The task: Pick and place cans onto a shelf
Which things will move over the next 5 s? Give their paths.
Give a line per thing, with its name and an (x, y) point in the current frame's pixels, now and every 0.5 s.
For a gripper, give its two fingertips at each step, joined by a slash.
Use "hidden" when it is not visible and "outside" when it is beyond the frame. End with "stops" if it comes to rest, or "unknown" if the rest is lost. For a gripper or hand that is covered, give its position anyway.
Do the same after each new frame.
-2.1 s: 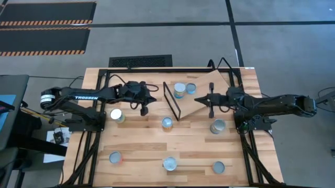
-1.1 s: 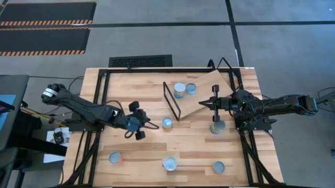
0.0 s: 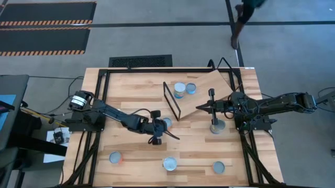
small orange patterned can: (167, 124) (174, 128) (188, 133) (189, 134) (190, 135) (189, 135) (188, 134) hidden hidden hidden (202, 83)
robot's left gripper: (165, 126)/(165, 129) (174, 136)/(174, 136) (188, 137)/(188, 137) (186, 139)/(185, 141) (173, 143)/(173, 143) (167, 137)/(167, 137) (168, 127)/(168, 127) (167, 111)/(167, 111) (165, 103)/(165, 103) (165, 103)/(165, 103) (165, 106)/(165, 106)
robot's right gripper: (196, 108)/(196, 107) (196, 107)/(196, 107) (197, 108)/(197, 108) (196, 109)/(196, 109) (196, 132)/(196, 132) (192, 143)/(191, 137) (191, 137)/(191, 136) (200, 104)/(200, 104) (200, 84)/(200, 84) (198, 84)/(199, 82) (201, 88)/(202, 86)

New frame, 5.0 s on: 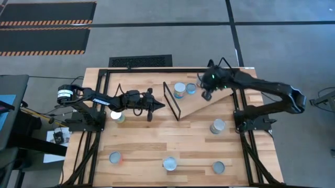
large yellow and blue can: (218, 126) hidden hidden hidden hidden hidden hidden hidden (214, 75) stops
robot's left gripper: (165, 106)/(165, 106) (165, 107)/(165, 107) (165, 107)/(165, 107) (165, 108)/(165, 108) (165, 108)/(165, 108) (165, 108)/(165, 108) (165, 109)/(165, 109) (165, 110)/(165, 110) (165, 109)/(165, 109) (165, 110)/(165, 110) (165, 119)/(165, 119)
robot's right gripper: (201, 88)/(202, 86) (211, 120)/(211, 119) (216, 130)/(218, 123) (215, 129)/(216, 125) (215, 125)/(215, 124) (215, 90)/(215, 90) (215, 76)/(215, 76) (213, 75)/(214, 75) (212, 75)/(214, 72) (213, 77)/(213, 77) (198, 95)/(198, 95)

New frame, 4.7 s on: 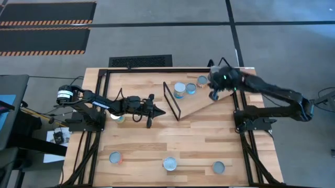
small red can: (116, 158) (116, 158) (116, 158) (116, 158) hidden hidden (169, 124) (176, 127) (185, 131) (187, 133) (187, 134)
robot's left gripper: (166, 113)/(166, 113) (166, 124)/(166, 124) (147, 135)/(147, 136) (121, 153)/(125, 156) (118, 158)/(124, 161) (126, 150)/(127, 150) (162, 129)/(162, 129) (176, 130)/(176, 130) (187, 131)/(187, 131) (188, 131)/(188, 133) (185, 131)/(185, 133)
robot's right gripper: (207, 85)/(207, 85) (197, 100)/(197, 100) (197, 103)/(197, 103) stops

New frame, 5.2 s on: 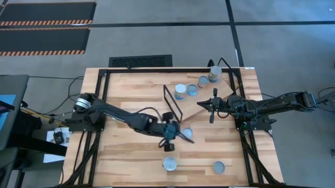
robot's left gripper: (180, 133)/(180, 133) (166, 133)/(166, 133) (163, 125)/(163, 125) (160, 121)/(160, 121) (155, 110)/(155, 110) stops
robot's right gripper: (197, 103)/(197, 103) (196, 109)/(196, 109) (192, 131)/(192, 130) (191, 135)/(191, 135) (194, 137)/(194, 136) (189, 143)/(189, 137) (190, 138)/(190, 137) (205, 110)/(206, 110) (206, 95)/(207, 94) stops

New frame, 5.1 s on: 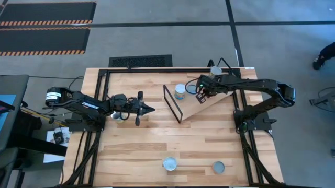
large light blue can: (170, 163) (170, 163) (170, 163) (170, 163) (170, 163) (170, 163) (170, 163) (170, 162) (178, 153) (192, 133) (193, 111)
robot's right gripper: (204, 93)/(205, 92) (205, 92)/(206, 91) (205, 91)/(207, 90) (205, 91)/(207, 89) (200, 105)/(200, 105) (187, 147)/(187, 147) (176, 171)/(175, 166) (174, 169)/(173, 166) (177, 162)/(177, 162) (197, 140)/(197, 140) (192, 112)/(192, 112)

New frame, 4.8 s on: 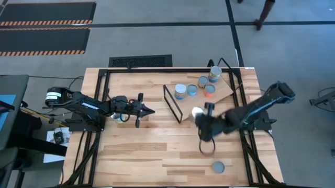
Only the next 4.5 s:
large light blue can: (197, 115) (188, 104) (186, 103) stops
large green can: (118, 116) (118, 116) (118, 116) (118, 116) (118, 116) (118, 116) hidden hidden (152, 133) (166, 138)
robot's left gripper: (155, 112)/(155, 112) (155, 112)/(155, 112) (155, 112)/(155, 112) (155, 114)/(155, 114) (158, 120)/(158, 120) (138, 121)/(138, 123) (116, 116)/(119, 120) (121, 118)/(121, 118) (148, 132)/(148, 132) (167, 142)/(167, 142)
robot's right gripper: (196, 119)/(196, 119) (187, 107)/(187, 107) (185, 106)/(185, 104) (185, 105)/(185, 102) (194, 108)/(194, 108) (197, 112)/(197, 112) stops

